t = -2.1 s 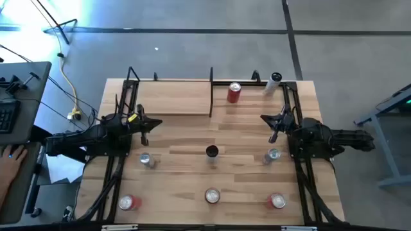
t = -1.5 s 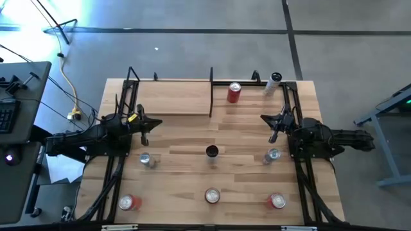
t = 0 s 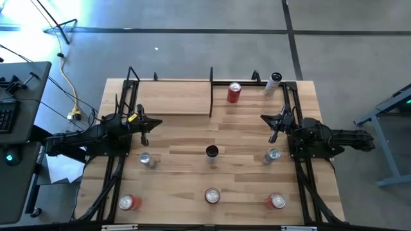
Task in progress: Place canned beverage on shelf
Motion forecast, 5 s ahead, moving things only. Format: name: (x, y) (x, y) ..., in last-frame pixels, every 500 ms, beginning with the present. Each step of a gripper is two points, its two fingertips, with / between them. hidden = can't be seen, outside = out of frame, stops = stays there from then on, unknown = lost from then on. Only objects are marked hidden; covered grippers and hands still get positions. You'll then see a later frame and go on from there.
silver and blue can: (272, 156) (272, 156) (272, 156) (272, 156) (272, 156) (272, 156) hidden hidden (235, 137) (207, 113) (206, 110)
robot's left gripper: (162, 121)/(162, 121) (162, 121)/(162, 121) (162, 119)/(162, 119) (161, 119)/(162, 119) (162, 119)/(162, 119) (162, 119)/(162, 119) (162, 119)/(162, 119) (162, 119)/(162, 119) (161, 117)/(161, 118) (160, 115)/(160, 115) (156, 110)/(156, 110)
robot's right gripper: (261, 116)/(261, 116) (266, 112)/(266, 112) (258, 109)/(258, 109) (249, 126)/(249, 126) (271, 141)/(273, 138) (271, 155)/(279, 145) (270, 158)/(278, 148) (270, 161)/(275, 153) (245, 137)/(250, 130) (217, 112)/(221, 105) (213, 122)/(216, 114)

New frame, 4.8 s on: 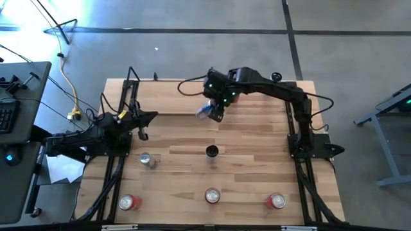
silver and blue can: (206, 110) hidden hidden hidden (201, 128) (201, 128) (201, 128) (201, 128) (201, 128) (198, 127) (197, 96)
robot's left gripper: (158, 112)/(158, 112) (158, 110)/(158, 110) (162, 112)/(162, 112) (162, 113)/(162, 113) (164, 115)/(164, 115) stops
robot's right gripper: (213, 113)/(216, 105) (212, 130)/(214, 123) (211, 132)/(213, 124) (204, 134)/(207, 122) (209, 122)/(210, 115) (209, 125)/(209, 124) (202, 131)/(204, 121) (199, 129)/(201, 117) (199, 128)/(200, 118) (196, 127)/(197, 119) (192, 91)/(194, 82)

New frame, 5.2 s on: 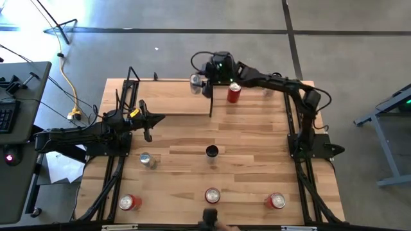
robot's right gripper: (193, 83)/(195, 75) (194, 77)/(196, 70) (196, 77)/(198, 71) (197, 76)/(199, 69) (196, 75)/(198, 69) (195, 77)/(199, 69) (195, 74)/(198, 64) (199, 80)/(200, 75) (181, 100)/(181, 100) (196, 116)/(196, 116) (227, 126)/(227, 126)

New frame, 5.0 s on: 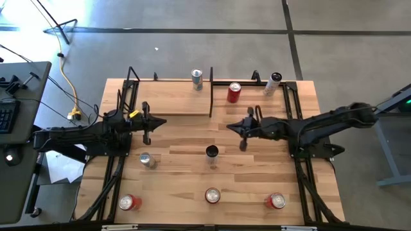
robot's left gripper: (167, 121)/(167, 121) (171, 122)/(171, 122) (172, 124)/(172, 124) (176, 122)/(176, 122) (197, 131)/(197, 131) (203, 132)/(204, 141) (203, 140)/(202, 152) (206, 144)/(205, 157) (208, 145)/(207, 158) (210, 144)/(210, 156) (210, 142)/(211, 153)
robot's right gripper: (227, 126)/(227, 126) (229, 130)/(229, 130) (228, 134)/(229, 129) (228, 130)/(229, 124) (227, 126)/(227, 125) (227, 127)/(227, 127) (228, 136)/(228, 136) (227, 150)/(227, 150) (219, 152)/(219, 152) (215, 151)/(215, 151) (215, 151)/(215, 151)

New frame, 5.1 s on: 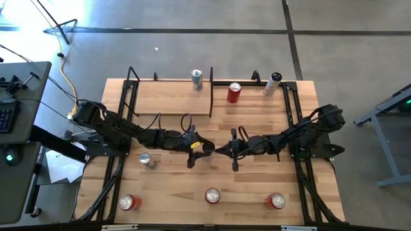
white can with black top: (209, 152) (200, 138) (186, 106) (182, 88) (182, 83) stops
robot's left gripper: (210, 142)/(211, 152) (201, 127)/(203, 138) (183, 92)/(187, 102) (181, 76)/(184, 84) (181, 74)/(185, 81) (181, 73)/(185, 82) (181, 73)/(185, 82) (180, 73)/(185, 82) (176, 68)/(182, 79) (177, 85)/(180, 94) (182, 103)/(182, 103)

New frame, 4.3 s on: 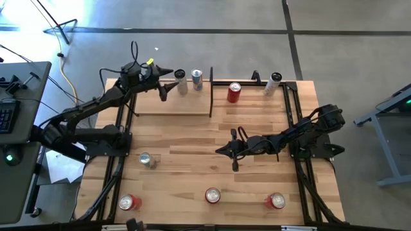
robot's left gripper: (174, 72)/(179, 83) (181, 99)/(182, 103) (185, 101)/(185, 101) (184, 98)/(184, 98) (183, 97)/(183, 97) (183, 97)/(183, 97) (183, 97)/(183, 97) (183, 97)/(183, 97) (180, 91)/(180, 91) (175, 84)/(175, 84) (176, 84)/(176, 84)

